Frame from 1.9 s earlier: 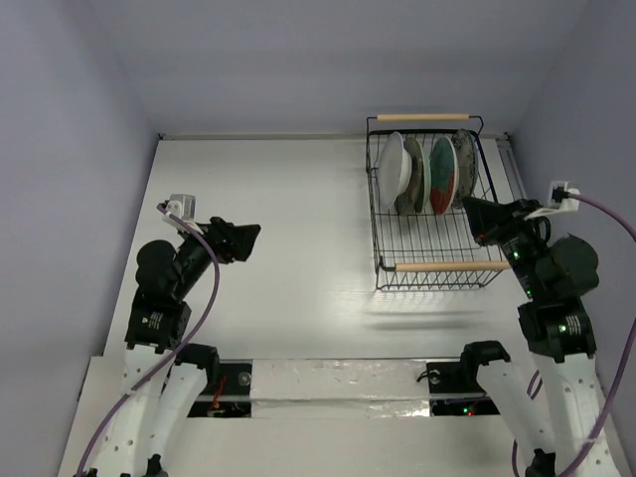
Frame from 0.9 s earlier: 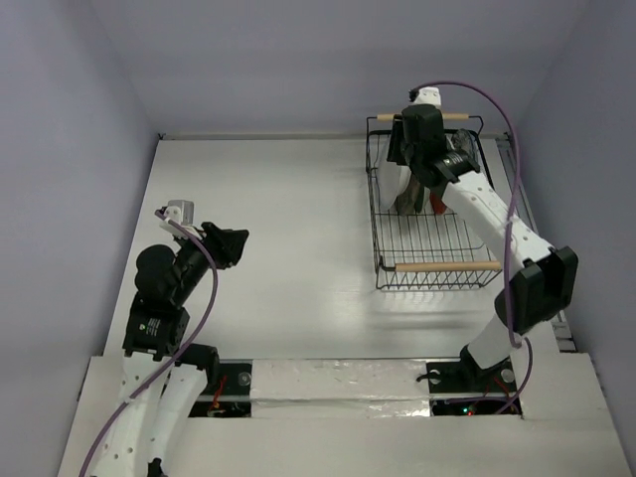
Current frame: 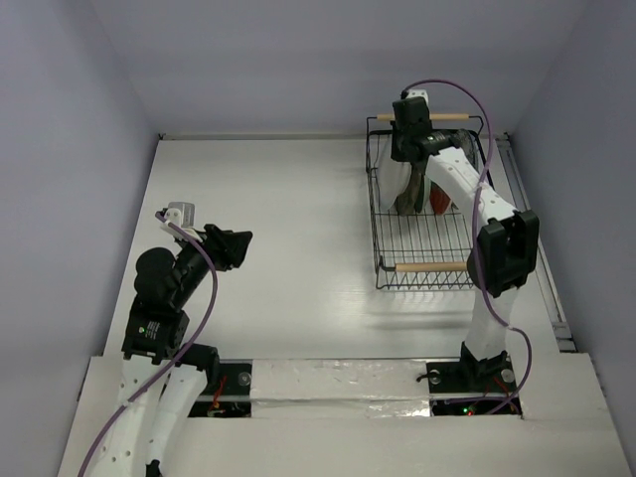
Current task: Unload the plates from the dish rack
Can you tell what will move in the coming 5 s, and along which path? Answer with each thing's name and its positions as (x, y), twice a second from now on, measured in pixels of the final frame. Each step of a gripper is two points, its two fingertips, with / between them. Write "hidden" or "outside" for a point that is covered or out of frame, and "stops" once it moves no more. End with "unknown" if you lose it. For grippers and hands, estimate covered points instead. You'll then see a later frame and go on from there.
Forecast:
white deep plate: (395, 171) (399, 174) (396, 144) (331, 156) (289, 195) (255, 226) (260, 230) stops
right gripper: (395, 159)/(404, 161) (401, 161)/(406, 162) (412, 133)/(414, 130) (356, 142)/(357, 138) (311, 178)/(312, 175) (275, 208)/(277, 205) (279, 223)/(294, 226) (302, 185)/(309, 198) (391, 178)/(406, 186) (402, 185)/(418, 191) (403, 189)/(418, 195)

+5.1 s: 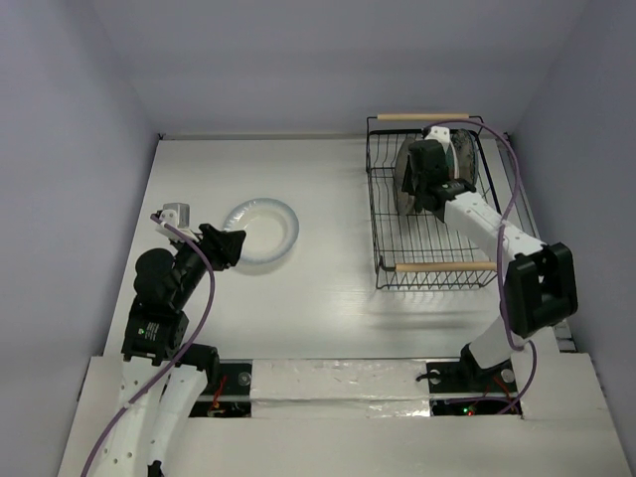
gray reindeer plate: (409, 176) (409, 176) (411, 174) (404, 148) (327, 146) (267, 207) (262, 221) (262, 222) (266, 227) stops
right gripper: (402, 190)/(417, 195) (407, 185)/(418, 189) (413, 175)/(418, 177) (413, 155)/(417, 155) (353, 145)/(354, 141) (289, 199)/(290, 196) (282, 213)/(284, 210) (278, 213)/(285, 216) (276, 222)/(291, 228) (278, 225)/(293, 228) (277, 224)/(289, 225)

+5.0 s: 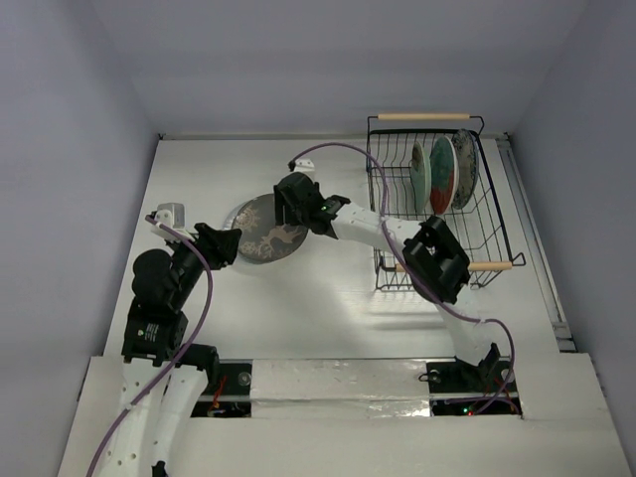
mint green flower plate: (420, 178) (420, 178) (420, 178) (420, 178) (420, 178) (420, 178) hidden (420, 178) (420, 178) (421, 177) (430, 165)
right gripper: (277, 224)/(289, 225) (285, 220)/(297, 223) (294, 223)/(303, 226) (301, 222)/(310, 225) (301, 224)/(311, 227) (293, 225)/(304, 227) (352, 186)/(363, 190) (407, 170)/(420, 175) (407, 166)/(420, 172) (411, 170)/(419, 173) (417, 163)/(422, 165)

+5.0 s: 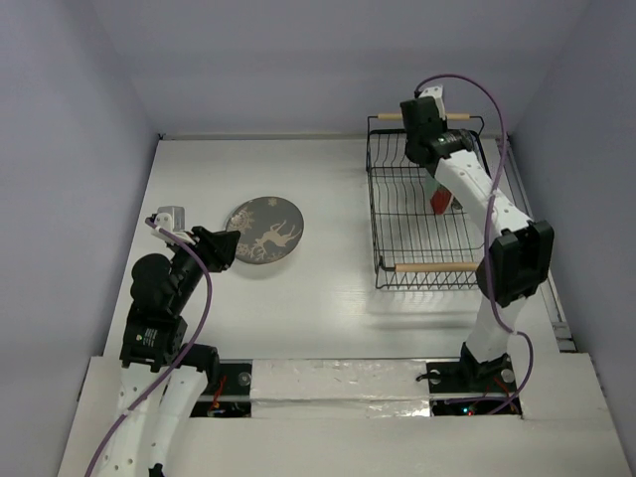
mint green flower plate: (430, 165) (382, 158) (302, 196) (265, 212) (265, 226) stops
right gripper: (417, 163)/(422, 165) (391, 163)/(394, 163) (319, 194)/(321, 191) (286, 208)/(287, 204) (282, 219)/(288, 218) (285, 217)/(302, 222) (312, 206)/(317, 216) (416, 174)/(423, 189) (437, 177)/(449, 186) (430, 180)/(441, 186) (432, 183)/(438, 185)

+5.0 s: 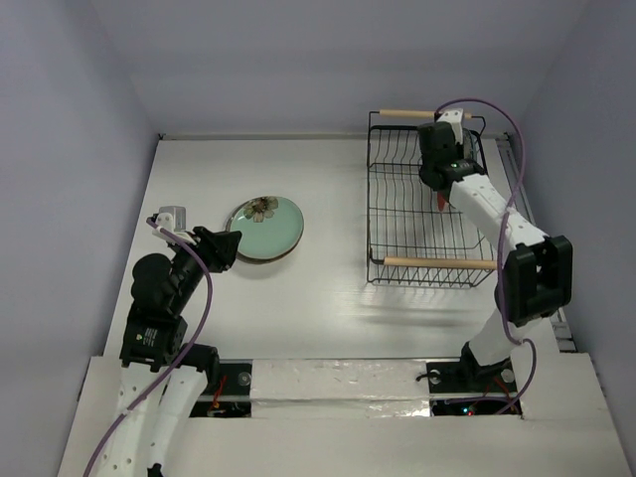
red and teal plate: (445, 171) (440, 146) (364, 152) (293, 198) (281, 206) (268, 217) (261, 224) stops
right gripper: (432, 183)/(438, 185) (446, 172)/(450, 173) (386, 164)/(387, 160) (318, 201)/(320, 197) (302, 208)/(311, 208) (285, 216)/(307, 223) (304, 207)/(312, 216) (410, 166)/(421, 174) (445, 157)/(459, 165) (442, 165)/(455, 170) (445, 172)/(451, 174)

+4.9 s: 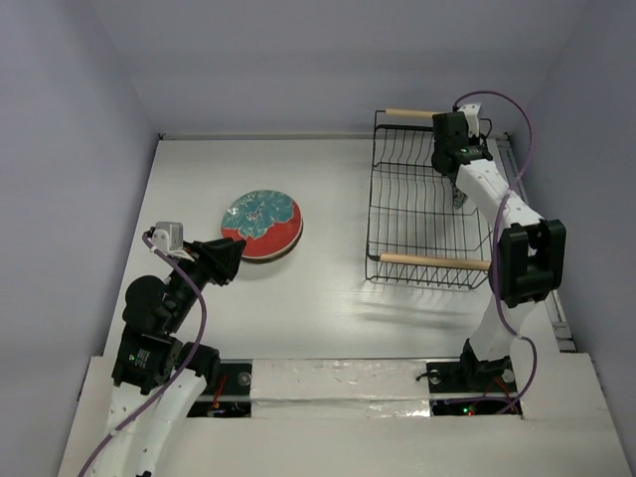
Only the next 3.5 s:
white plate with blue floral rim: (463, 169) (469, 168) (410, 161) (323, 188) (271, 216) (263, 217) stops
left gripper: (244, 240)/(246, 242) (244, 240)/(246, 242) (243, 238)/(245, 241) (241, 235)/(243, 238) (240, 231)/(242, 234) (240, 230)/(241, 233) (240, 228)/(242, 231) (240, 225)/(242, 228)
right gripper: (443, 170)/(449, 172) (452, 178)/(457, 180) (420, 167)/(423, 166) (351, 185)/(353, 181) (299, 210)/(301, 207) (286, 213)/(300, 216) (295, 213)/(312, 218) (321, 207)/(324, 204)

